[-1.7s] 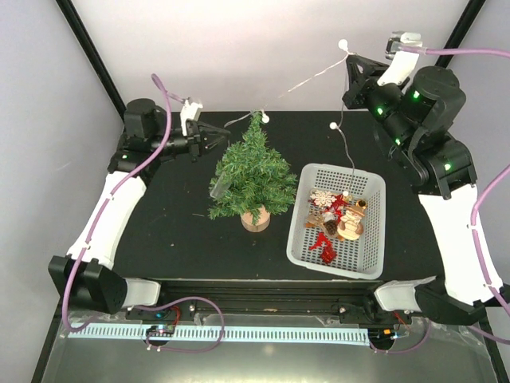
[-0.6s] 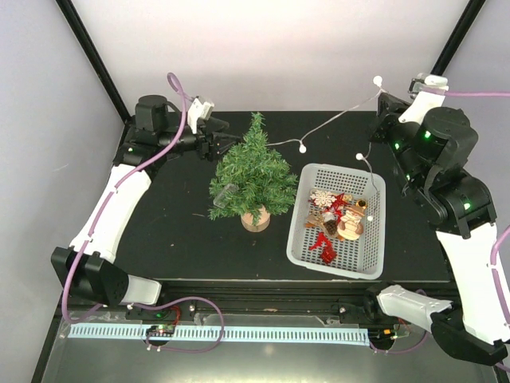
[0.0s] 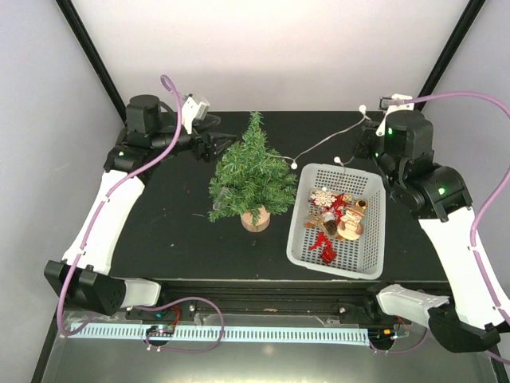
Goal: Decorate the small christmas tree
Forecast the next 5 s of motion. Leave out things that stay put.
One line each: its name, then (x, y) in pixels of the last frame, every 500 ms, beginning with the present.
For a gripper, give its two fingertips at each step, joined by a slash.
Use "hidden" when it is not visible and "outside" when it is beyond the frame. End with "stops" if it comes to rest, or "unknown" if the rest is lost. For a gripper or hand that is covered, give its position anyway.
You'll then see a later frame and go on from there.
string of white ball lights: (296, 157) (286, 171) (275, 185) (271, 191) (267, 191) (267, 191) (267, 191) (267, 191) (269, 192) (263, 195) (252, 202)
robot's left gripper: (220, 121)/(235, 139) (208, 114)/(227, 138) (204, 134)/(219, 167) (250, 192)/(252, 221) (279, 201)/(278, 221) (290, 208)/(288, 226) (289, 214)/(288, 227) (288, 205)/(288, 224) (289, 210)/(289, 211) (267, 218)/(267, 218) (240, 226)/(240, 226)
robot's right gripper: (367, 124)/(367, 124) (336, 157)/(336, 157) (311, 175)/(311, 175) (294, 182)/(294, 182) (283, 180)/(283, 180) (281, 178)/(281, 178) (278, 178)/(278, 178) (279, 181)/(279, 181) (280, 183)/(280, 183) (286, 180)/(286, 180) (278, 194)/(278, 194)

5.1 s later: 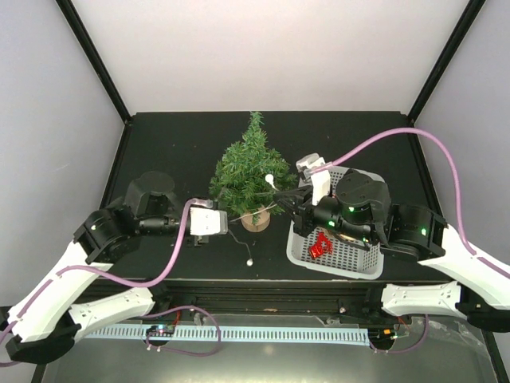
string of white ball lights: (249, 203) (231, 204) (219, 201) (210, 204) (205, 202) (209, 187) (219, 174) (227, 174) (233, 170) (237, 166) (239, 165)
robot's left gripper: (233, 222)/(233, 222) (204, 209)/(204, 209) (184, 197)/(184, 197) (172, 186)/(172, 186) (158, 181)/(158, 181) (155, 161)/(155, 161) (140, 127)/(140, 127) (178, 116)/(178, 116) (209, 98)/(209, 98) (232, 98)/(235, 101) (249, 95)/(249, 95)
robot's right gripper: (275, 196)/(275, 196) (254, 202)/(254, 202) (245, 196)/(249, 193) (244, 194)/(261, 182) (255, 185)/(274, 175) (256, 181)/(275, 172) (270, 179)/(289, 171) (286, 163)/(305, 157) (303, 145)/(322, 143) (297, 122)/(312, 122) (280, 128)/(291, 124)

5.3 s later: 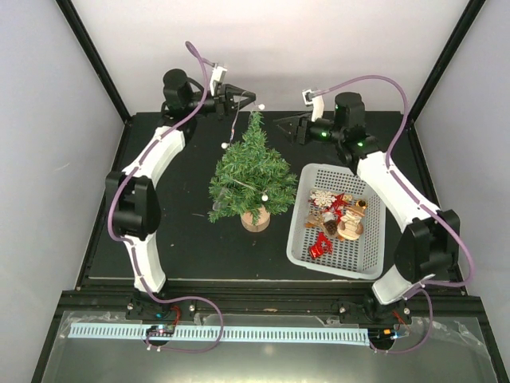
string of white ball lights: (241, 164) (243, 164) (245, 164) (247, 164) (252, 163) (256, 163) (257, 165) (256, 171) (254, 177) stops
robot's left gripper: (256, 97)/(256, 97) (267, 100)/(267, 100) (278, 108)/(278, 108) (278, 108)/(277, 108) (269, 101)/(268, 108) (232, 89)/(243, 102) (199, 95)/(221, 120) (188, 117)/(211, 147) (185, 144)/(207, 176) (186, 158)/(207, 189) (186, 165)/(207, 195)
robot's right gripper: (275, 124)/(286, 119) (267, 125)/(278, 121) (265, 130)/(273, 126) (268, 126)/(268, 126) (282, 120)/(282, 120) (304, 117)/(304, 117) (314, 130)/(314, 130) (313, 158)/(313, 158) (297, 183)/(297, 183) (294, 187)/(294, 187) (289, 196)/(289, 196)

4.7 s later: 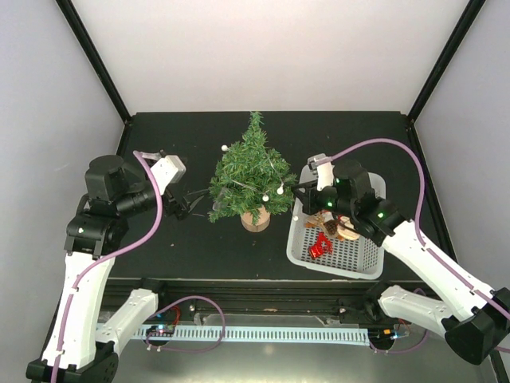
string of white ball lights: (253, 178) (251, 179) (249, 179) (247, 177) (246, 176) (246, 176) (244, 177) (242, 178) (236, 172) (235, 163) (243, 163)
robot's left gripper: (186, 161)/(208, 191) (186, 166)/(207, 196) (208, 178)/(219, 213) (242, 201)/(243, 229) (255, 198)/(255, 225) (260, 202)/(259, 216) (252, 216)/(252, 216) (226, 200)/(226, 200) (195, 160)/(195, 160) (188, 91)/(188, 91) (238, 86)/(238, 86)
robot's right gripper: (292, 189)/(292, 189) (284, 198)/(284, 198) (280, 188)/(280, 188) (271, 184)/(271, 184) (265, 181)/(265, 181) (261, 183)/(261, 183) (261, 184)/(261, 184) (260, 190)/(261, 189) (263, 187)/(267, 184) (274, 186)/(278, 182) (277, 190)/(281, 186)

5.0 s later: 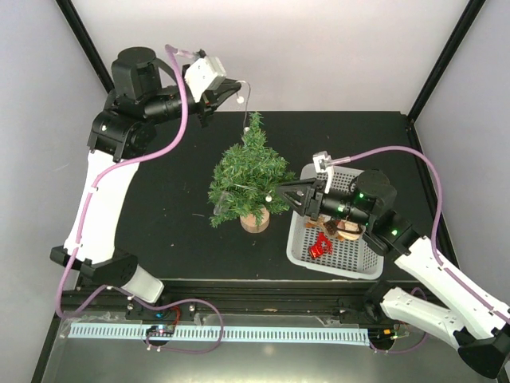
string of white ball lights: (244, 163) (246, 169) (244, 174) (242, 177) stops
robot's left gripper: (239, 86)/(239, 86) (277, 104)/(278, 105) (258, 112)/(258, 112) (209, 109)/(216, 119) (216, 148)/(226, 164) (162, 144)/(184, 157) (177, 172)/(194, 195) (186, 197)/(199, 218) stops
robot's right gripper: (277, 190)/(281, 186) (277, 193)/(282, 189) (277, 194)/(281, 190) (278, 191)/(283, 188) (283, 192)/(289, 189) (298, 184)/(309, 182) (320, 186)/(337, 188) (333, 193)/(348, 199) (336, 201)/(344, 209) (347, 197)/(352, 204) (348, 191)/(352, 197)

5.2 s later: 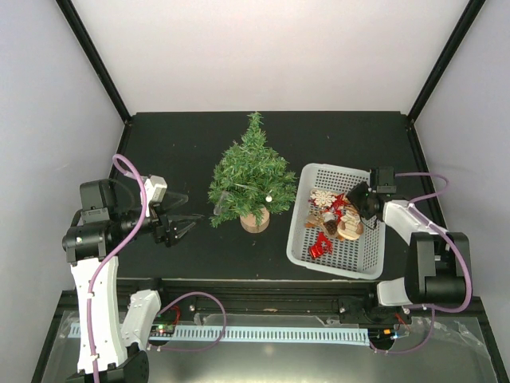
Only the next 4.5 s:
robot's right gripper: (349, 194)/(355, 203) (347, 198)/(354, 207) (335, 196)/(343, 205) (334, 198)/(342, 207) (333, 200)/(339, 207) (334, 199)/(337, 203) (333, 201)/(340, 207) (333, 201)/(339, 207) (336, 199)/(340, 202) (339, 194)/(339, 194)

